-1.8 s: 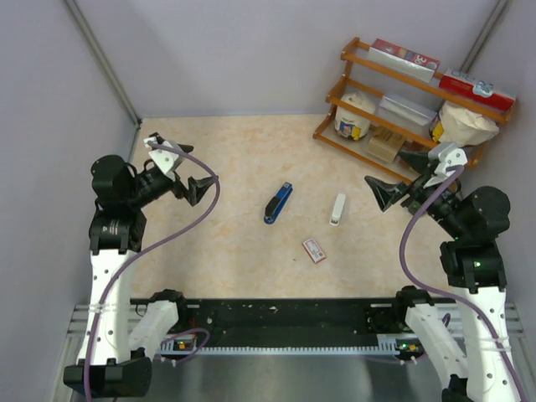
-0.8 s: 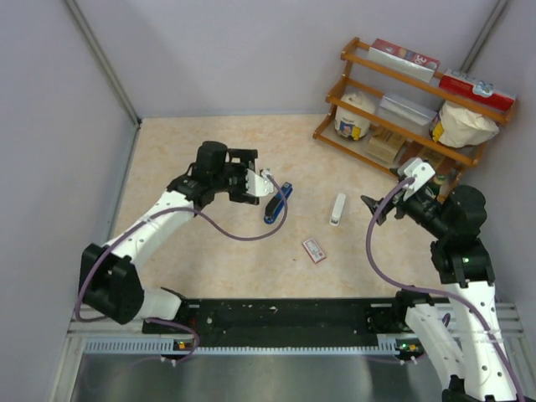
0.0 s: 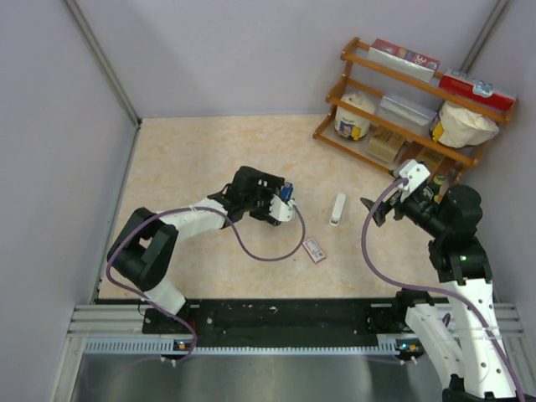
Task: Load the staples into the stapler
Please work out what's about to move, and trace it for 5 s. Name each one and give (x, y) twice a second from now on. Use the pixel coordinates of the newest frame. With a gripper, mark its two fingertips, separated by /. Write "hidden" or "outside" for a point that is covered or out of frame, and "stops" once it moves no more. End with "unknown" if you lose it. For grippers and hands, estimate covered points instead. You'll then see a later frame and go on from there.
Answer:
blue stapler: (278, 203) (283, 206) hidden hidden (293, 212) (281, 210) (270, 212) (267, 214) (265, 214) (267, 215) (272, 217)
robot's left gripper: (275, 179)/(271, 205) (293, 192)/(286, 218) (302, 194)/(293, 215) (301, 201)/(295, 212) (299, 204)/(295, 212) (287, 199)/(286, 207) (268, 203)/(269, 212) (268, 205)/(269, 223) (269, 207)/(269, 215) (269, 205)/(270, 214) (275, 204)/(277, 213)
robot's right gripper: (362, 196)/(388, 172) (360, 199)/(386, 175) (360, 200)/(386, 176) (360, 202)/(385, 177) (360, 202)/(385, 177) (359, 202)/(384, 177) (357, 203)/(381, 178) (356, 204)/(379, 179) (356, 205)/(378, 180) (340, 216)/(356, 189) (308, 209)/(314, 187)

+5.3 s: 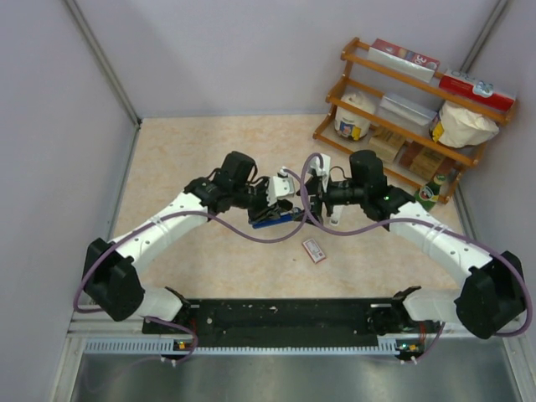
blue stapler: (275, 218) (276, 223) (273, 223) (271, 223) (264, 212) (255, 197) (249, 189) (243, 187) (243, 188) (248, 193) (253, 197)
robot's left gripper: (278, 208)/(279, 217) (279, 213)/(280, 222) (278, 213)/(279, 222) (276, 214)/(277, 223) (264, 197)/(266, 205) (241, 172)/(245, 178) (235, 157)/(238, 164) (230, 150)/(232, 157) (240, 158)/(242, 164) (251, 165)/(252, 172) (253, 167)/(254, 173)
robot's right gripper: (292, 217)/(296, 194) (286, 222)/(289, 205) (283, 221)/(285, 212) (283, 219)/(283, 217) (281, 213)/(282, 210) (285, 206)/(285, 203) (285, 209)/(285, 206) (285, 228)/(288, 211) (278, 208)/(284, 182) (258, 214)/(264, 189) (248, 209)/(255, 187)

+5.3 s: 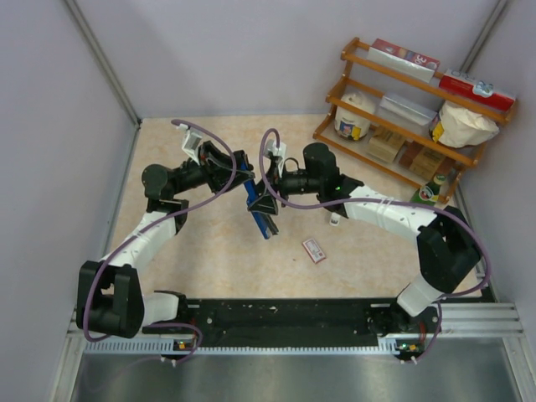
robot's left gripper: (253, 166)/(254, 173) (253, 166)/(254, 172) (250, 166)/(251, 172) (237, 155)/(240, 164) (206, 144)/(215, 158) (173, 156)/(197, 170) (166, 173)/(193, 184) (167, 176)/(194, 187) (169, 177)/(195, 189) (173, 178)/(198, 191) (212, 178)/(230, 200)
robot's right gripper: (247, 208)/(251, 192) (248, 207)/(249, 200) (248, 207)/(249, 200) (254, 206)/(255, 200) (258, 200)/(261, 194) (253, 194)/(258, 189) (250, 207)/(254, 202) (250, 211)/(255, 206) (250, 212)/(255, 206) (246, 208)/(257, 194) (313, 175)/(332, 161)

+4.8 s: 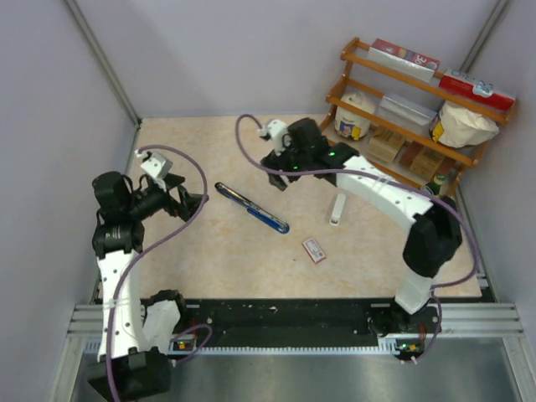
small white stapler: (338, 209) (338, 209) (337, 208) (331, 207) (326, 204) (323, 203) (324, 205) (329, 206) (338, 206) stops
robot's left gripper: (186, 179)/(208, 196) (220, 173)/(236, 194) (215, 177)/(232, 200) (215, 180)/(232, 203) (216, 181)/(233, 204) (215, 182)/(232, 205) (214, 187)/(232, 209) (214, 188)/(232, 210) (218, 189)/(234, 211) (225, 190)/(239, 213) (279, 168)/(282, 197)
robot's right gripper: (271, 182)/(286, 165) (340, 203)/(358, 188) (354, 217)/(371, 203) (349, 211)/(367, 198) (347, 208)/(364, 196) (328, 200)/(344, 193) (329, 205)/(338, 204) (336, 205)/(337, 204) (342, 207)/(345, 206) (350, 208)/(358, 207) (362, 203)/(384, 193)

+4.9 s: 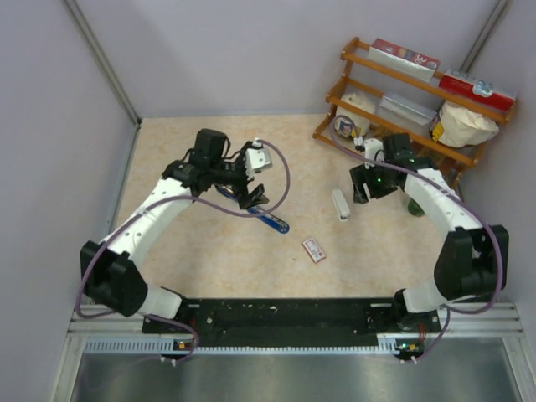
small white stapler: (341, 204) (341, 204) hidden hidden hidden hidden hidden hidden hidden (293, 220) (292, 215)
robot's left gripper: (261, 173)/(268, 201) (325, 179)/(313, 206) (349, 187)/(329, 206) (347, 197)/(329, 209) (343, 201)/(332, 210) (337, 209)/(332, 216) (335, 206)/(332, 214) (316, 186)/(316, 196) (295, 215)/(293, 226) (293, 218)/(291, 229) (290, 203)/(289, 213)
robot's right gripper: (356, 200)/(373, 193) (396, 201)/(427, 193) (399, 199)/(431, 192) (397, 201)/(429, 193) (396, 201)/(427, 193) (395, 202)/(426, 194) (392, 204)/(422, 195) (374, 210)/(399, 191) (335, 216)/(340, 186) (310, 228)/(309, 204) (307, 231)/(307, 209)

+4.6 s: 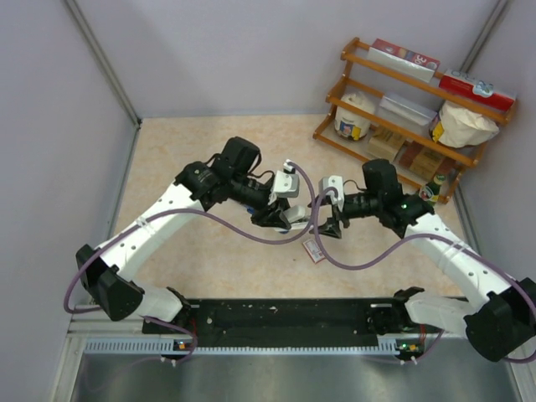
small white stapler: (292, 219) (291, 213) (290, 207) (286, 201) (280, 195) (277, 190) (273, 186) (272, 182) (273, 182) (279, 198) (284, 211)
robot's left gripper: (292, 216)/(291, 227) (290, 205)/(289, 215) (290, 204)/(290, 213) (289, 201)/(289, 209) (281, 187)/(283, 193) (279, 183)/(281, 189) (274, 178)/(277, 184) (272, 175)/(275, 181) (273, 174)/(275, 182) (280, 187)/(280, 196) (287, 202)/(287, 212)
robot's right gripper: (309, 230)/(308, 207) (306, 228)/(307, 205) (306, 223)/(309, 200) (304, 227)/(306, 205) (299, 230)/(301, 208) (289, 231)/(290, 209) (282, 228)/(285, 206) (277, 232)/(280, 210) (282, 240)/(284, 216) (296, 216)/(300, 184) (286, 226)/(287, 201)

